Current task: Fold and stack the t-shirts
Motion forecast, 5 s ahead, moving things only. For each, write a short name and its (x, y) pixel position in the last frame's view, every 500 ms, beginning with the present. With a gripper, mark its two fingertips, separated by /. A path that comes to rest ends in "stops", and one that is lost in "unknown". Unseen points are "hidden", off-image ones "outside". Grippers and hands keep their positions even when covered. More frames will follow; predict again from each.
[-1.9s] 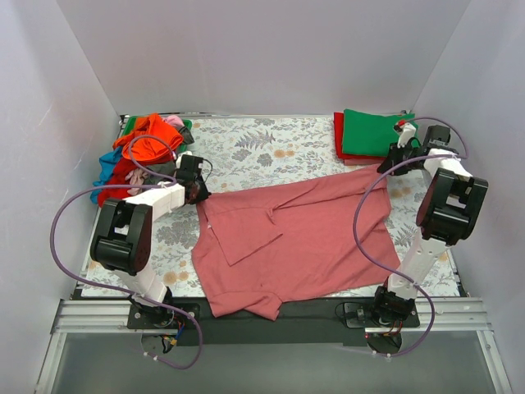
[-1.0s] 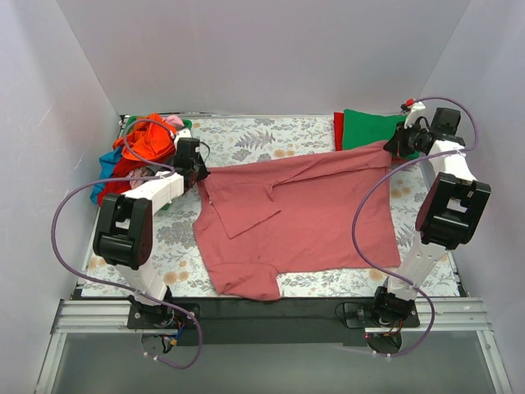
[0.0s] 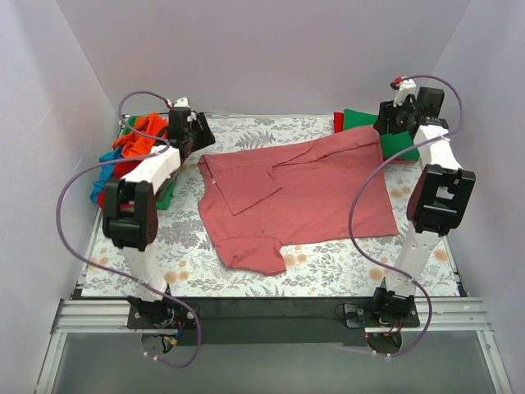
robot's left gripper: (199, 143)/(214, 137) (199, 191)/(217, 181) (215, 271)/(234, 261) (216, 268)/(228, 261) (231, 247)/(232, 246) (236, 213)/(240, 209) (223, 220)/(232, 214) (225, 264)/(234, 257) (236, 252)/(240, 249) (245, 229)/(247, 228) (247, 228)/(254, 224)
robot's right gripper: (375, 126)/(388, 122) (349, 190)/(359, 177) (339, 237)/(346, 221) (338, 237)/(345, 220) (337, 237)/(344, 221) (337, 239)/(343, 223) stops

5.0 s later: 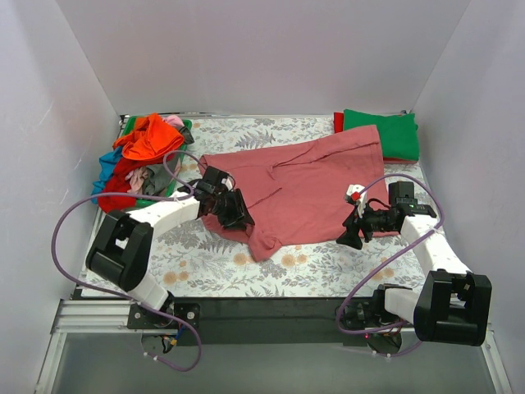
robot's left gripper: (246, 228)/(254, 223) (240, 224)/(251, 219) (250, 219)/(252, 218) (256, 207)/(261, 205) (239, 209)/(248, 205) (239, 209)/(248, 206) (241, 209)/(248, 207) (243, 210)/(247, 208) (244, 207)/(246, 207) (235, 221)/(237, 220) (234, 225)/(235, 225)
robot's right gripper: (336, 240)/(342, 225) (336, 240)/(342, 225) (336, 240)/(342, 225) (335, 241)/(341, 225) (335, 241)/(341, 225) (335, 241)/(341, 225) (335, 241)/(341, 225) (335, 241)/(341, 225) (335, 241)/(341, 225) (368, 233)/(380, 219) (397, 225)/(409, 219)

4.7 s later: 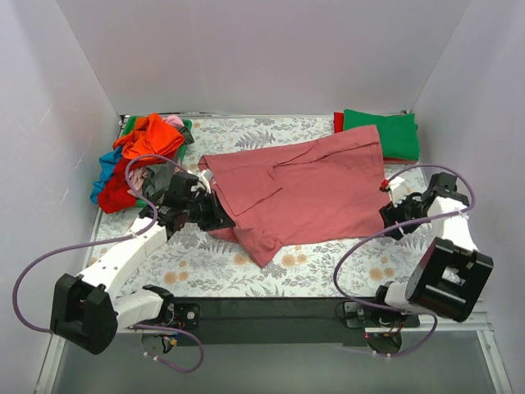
salmon pink t-shirt: (298, 193) (298, 193) (298, 193) (297, 193) (297, 193) (297, 190) (296, 187) (297, 183) (297, 179) stops
robot's left gripper: (234, 224)/(235, 224) (235, 231)/(236, 231) (238, 232)/(239, 232) (238, 231)/(240, 231) (236, 230)/(237, 229) (233, 223)/(234, 223) (233, 200)/(234, 199) (232, 175)/(233, 174) (223, 167)/(224, 166) stops
robot's right gripper: (385, 233)/(397, 222) (392, 227)/(402, 224) (390, 232)/(400, 231) (395, 232)/(395, 232) (395, 222)/(395, 222) (395, 205)/(395, 205) (394, 197)/(394, 197) (391, 191)/(391, 191) (386, 185)/(386, 185) (388, 180)/(388, 180) (386, 179)/(386, 179)

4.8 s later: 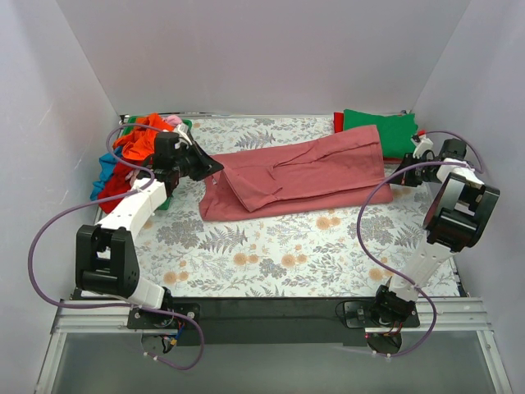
robot's left gripper: (222, 167)/(223, 166) (218, 165)/(220, 164) (217, 159)/(218, 158) (216, 159)/(217, 158) (217, 157)/(218, 156) (219, 149)/(220, 148) (220, 146)/(221, 145) (216, 143)/(223, 136) (183, 163)/(204, 153) (180, 203)/(201, 193) (181, 208)/(201, 198)
robot's right gripper: (387, 180)/(387, 180) (386, 173)/(386, 173) (382, 164)/(382, 164) (379, 162)/(379, 162) (381, 165)/(381, 165) (383, 167)/(383, 167) (384, 166)/(384, 166) (382, 159)/(391, 159) (292, 198)/(293, 187) (257, 191)/(258, 179) (252, 192)/(253, 181)

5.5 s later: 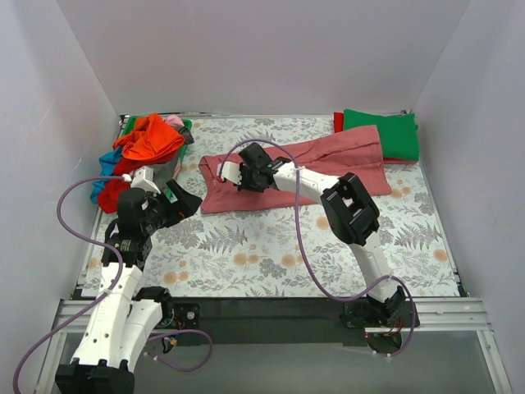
salmon pink t-shirt: (298, 172) (298, 172) (298, 172) (298, 172) (298, 172) (296, 174) (294, 176) (291, 182) (291, 199) (292, 213) (292, 214)
robot's left gripper: (180, 208)/(201, 198) (180, 209)/(201, 198) (182, 209)/(202, 198) (205, 237)/(220, 218) (206, 218)/(215, 202) (201, 212)/(203, 210) (198, 211)/(200, 209) (196, 211)/(198, 209) (191, 222)/(193, 220) (185, 232)/(196, 221) (181, 207)/(201, 195)
robot's right gripper: (252, 186)/(252, 185) (263, 163)/(263, 163) (273, 161)/(280, 151) (301, 201)/(305, 184) (337, 223)/(342, 205) (355, 209)/(357, 193) (362, 209)/(363, 200) (365, 209)/(365, 209) (368, 242)/(368, 242) (363, 264)/(364, 248) (277, 185)/(280, 172)

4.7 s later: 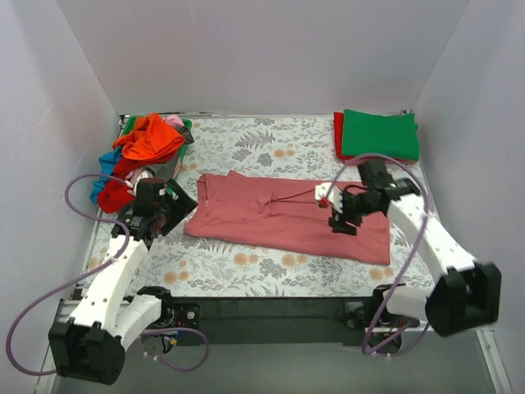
salmon pink t-shirt: (292, 214) (292, 214) (292, 214) (293, 210) (300, 197) (299, 198) (299, 198) (299, 195) (302, 189) (301, 189) (292, 196)
robot's left gripper: (177, 221)/(196, 203) (185, 207)/(205, 198) (186, 207)/(206, 199) (186, 207)/(206, 199) (191, 208)/(210, 199) (201, 221)/(216, 208) (214, 207)/(224, 195) (219, 185)/(220, 183) (227, 156)/(230, 153) (198, 155)/(218, 146) (195, 181)/(215, 180)
robot's right gripper: (332, 231)/(333, 212) (255, 173)/(262, 164) (251, 182)/(259, 177) (257, 172)/(257, 172) (292, 141)/(302, 140) (303, 219)/(306, 202) (333, 220)/(343, 205) (329, 233)/(337, 218) (322, 242)/(327, 226) (319, 253)/(324, 237) (304, 258)/(304, 258)

